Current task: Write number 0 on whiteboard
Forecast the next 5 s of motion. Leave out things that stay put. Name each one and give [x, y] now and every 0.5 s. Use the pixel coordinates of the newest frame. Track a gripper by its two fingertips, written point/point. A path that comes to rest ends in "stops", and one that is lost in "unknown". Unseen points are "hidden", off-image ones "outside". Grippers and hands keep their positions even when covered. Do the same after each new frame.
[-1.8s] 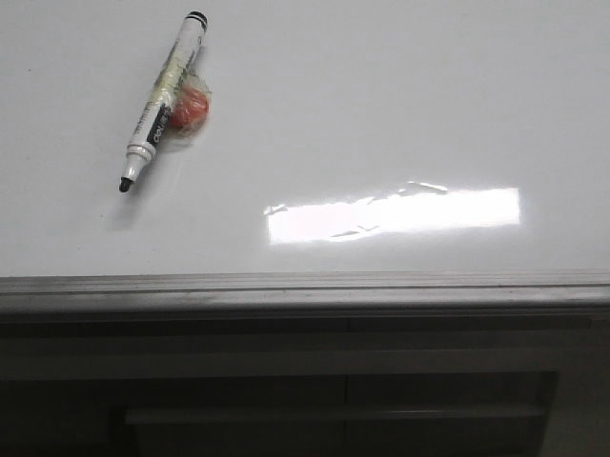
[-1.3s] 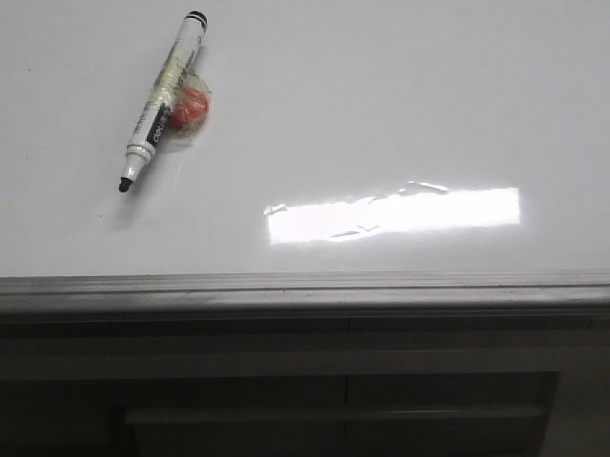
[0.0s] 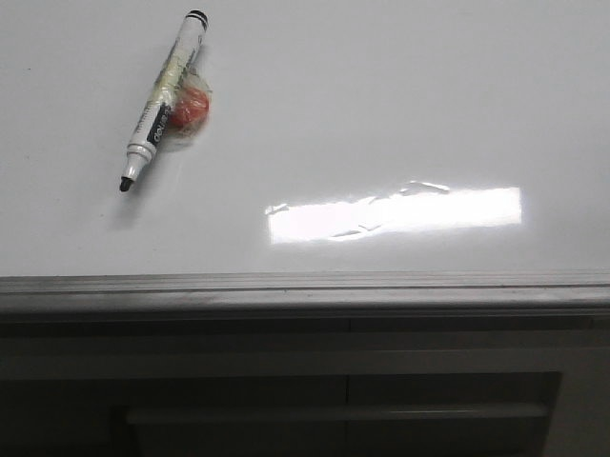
white marker with taped red magnet: [169, 100] [169, 100] [176, 97] [213, 79] [250, 62] [222, 29] [200, 3] [198, 11] [496, 5] [463, 10] [428, 30]
left gripper: outside outside [170, 96]/[111, 95] [190, 124]/[152, 83] [210, 152]/[193, 71] [187, 99]/[176, 33] [167, 61]/[160, 4] [160, 78]/[152, 13] outside outside outside

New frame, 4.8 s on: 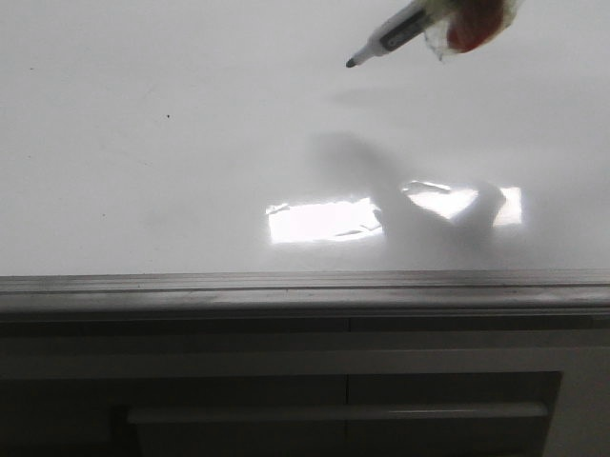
white marker with taped red magnet: [444, 13] [403, 54] [393, 87] [428, 143] [487, 115] [423, 95] hidden hidden [5, 2] hidden hidden
right gripper: outside [389, 45]/[419, 48] [390, 74]/[421, 74] [433, 140]/[462, 133] [497, 113]/[522, 105] [424, 99]/[445, 76] outside outside outside outside outside

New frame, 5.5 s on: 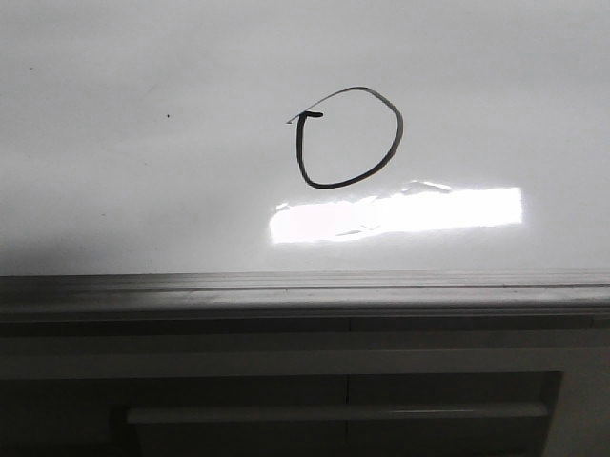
white marker with taped red magnet: hidden [205, 46] [213, 56] [228, 74] [242, 91] stops
left gripper: outside [231, 109]/[227, 29] [244, 103]/[220, 45] [267, 92]/[209, 71] [290, 81]/[197, 98] outside outside outside outside outside outside

